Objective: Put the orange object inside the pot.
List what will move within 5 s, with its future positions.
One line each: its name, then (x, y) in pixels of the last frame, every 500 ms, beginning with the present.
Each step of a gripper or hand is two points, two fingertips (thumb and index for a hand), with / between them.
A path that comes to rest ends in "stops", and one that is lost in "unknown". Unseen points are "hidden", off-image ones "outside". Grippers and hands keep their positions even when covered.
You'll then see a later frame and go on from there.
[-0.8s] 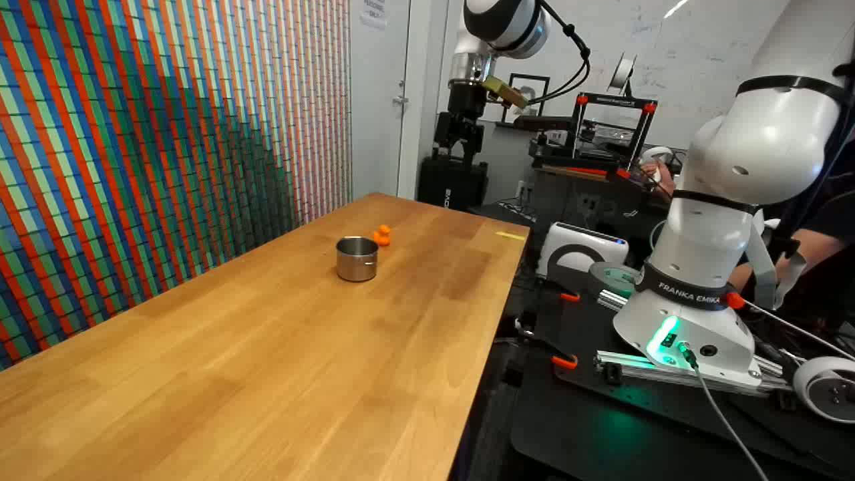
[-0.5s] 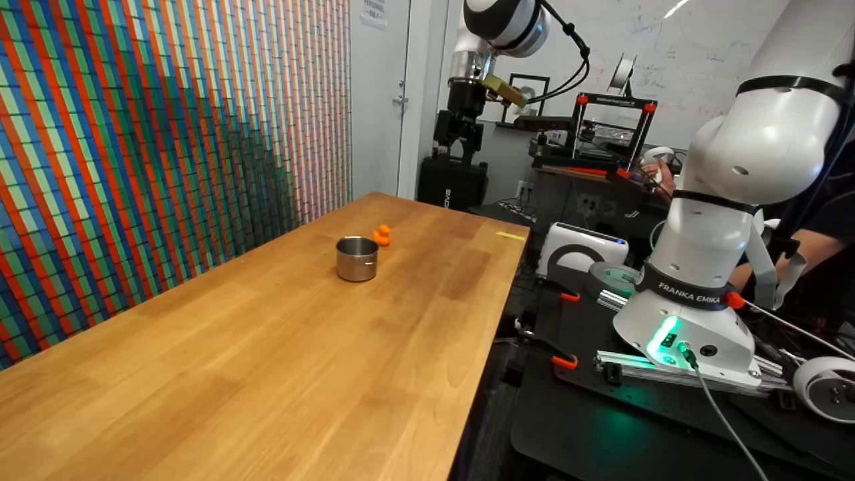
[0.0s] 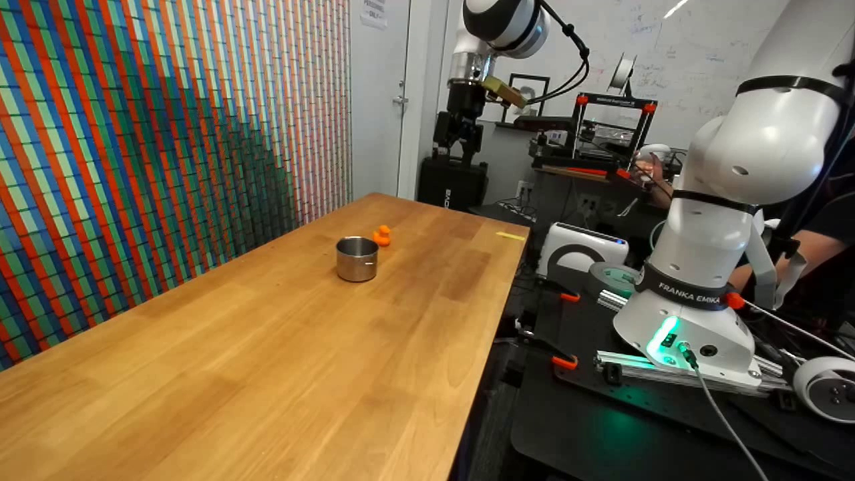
orange rubber duck: (382, 237) (382, 237) (382, 237) (382, 237) (382, 237) (383, 237) (376, 234) (356, 205) (355, 203) (357, 220) (360, 240)
human hand: (649, 156)/(636, 162) (622, 161)/(608, 166) (594, 166)/(580, 171) (568, 171)/(554, 175) (569, 177)/(556, 182) (568, 181)/(554, 187) (581, 149)/(567, 154) (597, 148)/(585, 152) (598, 168)/(588, 172) stops
gripper: (465, 170)/(444, 168) (433, 164)/(412, 164) (407, 177)/(388, 184) (391, 207)/(373, 217) (391, 226)/(375, 238) (393, 237)/(385, 243) (386, 236)/(379, 241) (366, 209)/(358, 212) (368, 205)/(360, 208) (374, 228)/(366, 230) (369, 244)/(361, 247)

